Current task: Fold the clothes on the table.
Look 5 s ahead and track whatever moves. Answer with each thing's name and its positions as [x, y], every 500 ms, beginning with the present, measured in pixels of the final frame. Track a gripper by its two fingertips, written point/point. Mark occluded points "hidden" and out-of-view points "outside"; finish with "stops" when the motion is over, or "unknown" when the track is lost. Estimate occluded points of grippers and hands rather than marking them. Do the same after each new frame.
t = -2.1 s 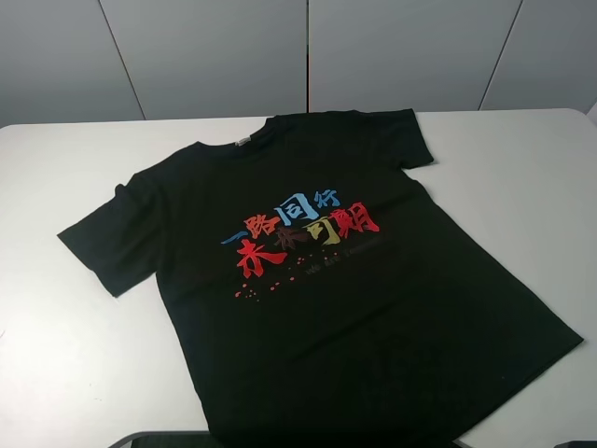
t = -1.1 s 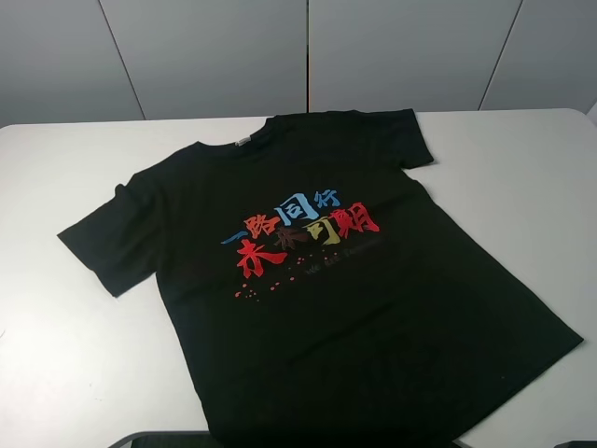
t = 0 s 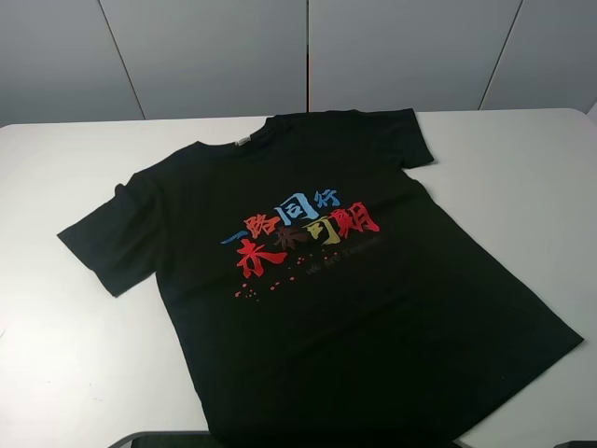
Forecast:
left gripper: outside [73, 141]/[76, 137] [133, 231]/[136, 227] [179, 305]/[186, 280] [197, 301]/[191, 259] [196, 294]/[193, 272] [196, 291]/[193, 276] stops
right gripper: outside [497, 87]/[493, 81] [451, 160]/[446, 155] [447, 160]/[443, 156] [447, 161]/[443, 156] [450, 169]/[445, 165] [429, 196]/[425, 190] [407, 213]/[404, 201] [396, 218]/[394, 199] [397, 223]/[392, 196] [400, 224]/[394, 196]

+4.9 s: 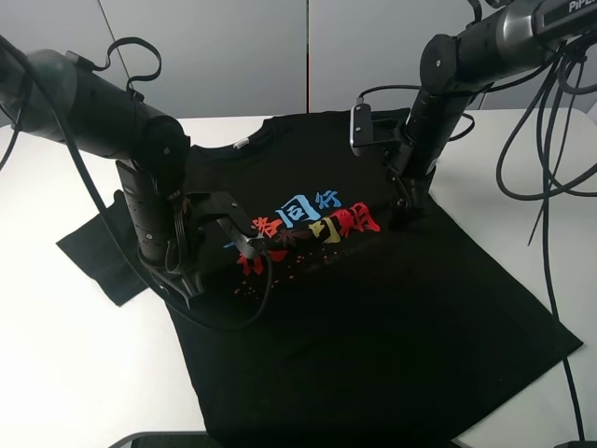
black printed T-shirt: [321, 274] [322, 272] [322, 271] [317, 256] [319, 195] [326, 128] [330, 88] [334, 48] [331, 140] [328, 200] [318, 185]
left gripper: [195, 292]/[192, 277] [195, 292]/[192, 277] [195, 292]/[192, 277] [186, 264]/[184, 251] [153, 168]/[153, 158] outside outside outside [158, 122]/[160, 114] [157, 257]/[169, 229] [165, 179]/[168, 170]
right gripper: [398, 227]/[392, 194] [407, 217]/[401, 201] [409, 212]/[404, 204] [415, 176]/[410, 168] [450, 104]/[443, 97] [480, 55]/[472, 48] [482, 31]/[474, 24] [483, 7]/[476, 1] [499, 152]/[489, 144] [516, 248]/[482, 229] [473, 214]/[457, 195]

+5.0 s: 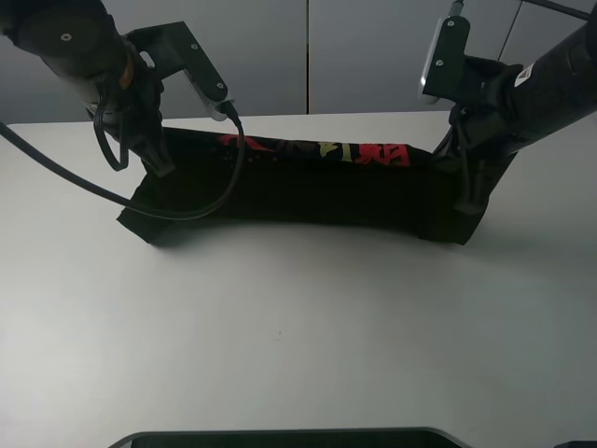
black printed T-shirt: [317, 183] [313, 184] [308, 185] [312, 194] stops
left gripper: [166, 171]/[168, 163] [180, 164]/[181, 157] [194, 157]/[194, 151] [193, 153]/[195, 132] [147, 171]/[183, 166] [138, 193]/[187, 194] [145, 203]/[193, 203] stops
right gripper: [469, 210]/[455, 191] [446, 189]/[439, 173] [423, 168]/[424, 154] [410, 154]/[415, 137] [399, 150]/[444, 137] [394, 157]/[455, 147] [399, 174]/[457, 167] [422, 179]/[476, 177] [417, 194]/[468, 193] [423, 195]/[457, 195] [428, 196]/[447, 196]

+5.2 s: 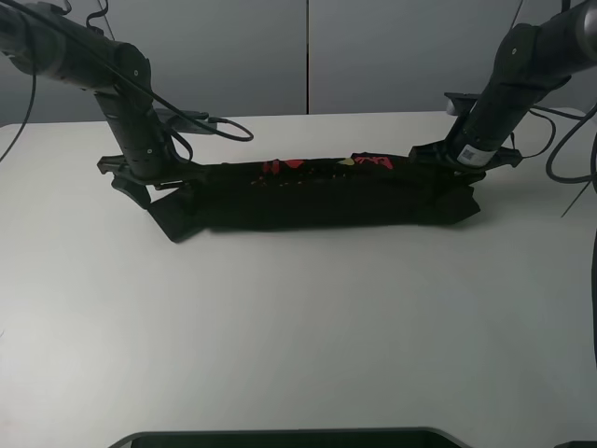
black printed T-shirt: [315, 194] [316, 190] [318, 182] [286, 186] [255, 189] [248, 193] [243, 194] stops
left gripper: [148, 207]/[196, 205] [149, 207]/[196, 206] [150, 208]/[197, 206] [151, 208]/[197, 206] [151, 208]/[198, 206] [152, 197]/[199, 195] [153, 182]/[201, 180] [164, 129]/[213, 127] [172, 85]/[222, 82] [171, 84]/[221, 82] [189, 86]/[238, 85]
right gripper: [430, 197]/[442, 197] [424, 180]/[434, 181] [411, 139]/[420, 142] [329, 142]/[336, 147] [246, 146]/[253, 153] [230, 162]/[237, 168] [224, 167]/[230, 174] [214, 147]/[233, 173] [204, 131]/[234, 170] [214, 140]/[241, 162] [297, 153]/[333, 148]

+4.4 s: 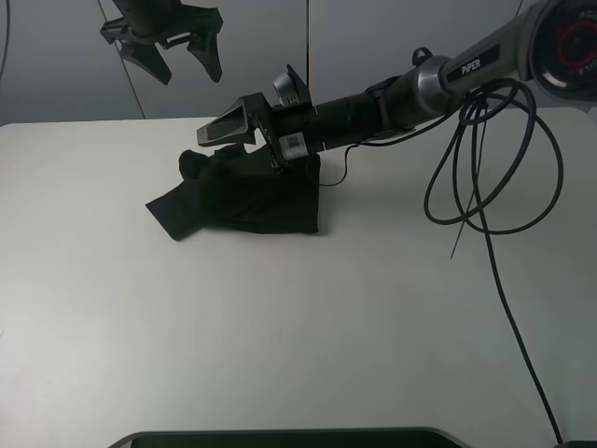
left gripper: [167, 84]/[217, 81] [186, 86]/[234, 84] [209, 93]/[257, 96] [232, 122]/[278, 137] [215, 165]/[256, 178] [197, 155]/[240, 166] [180, 144]/[225, 153] [163, 134]/[210, 141] [181, 150]/[221, 160] [196, 165]/[230, 176] [202, 174]/[233, 183]
right gripper: [198, 137]/[222, 164] [280, 150]/[315, 151] [367, 156]/[411, 140] [440, 138]/[491, 136] [444, 130]/[496, 136] [442, 128]/[493, 135] [439, 127]/[490, 134] [437, 125]/[487, 133] [434, 127]/[484, 136] stops

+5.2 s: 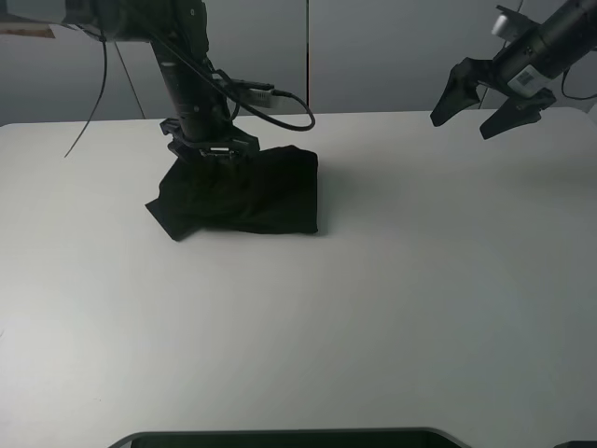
left gripper: [205, 177]/[234, 186] [140, 90]/[190, 100] [50, 68]/[86, 68] outside outside outside outside outside outside outside outside
right gripper: [434, 125]/[483, 138] [489, 65]/[554, 69] [543, 75]/[595, 79] outside outside outside outside outside outside outside outside

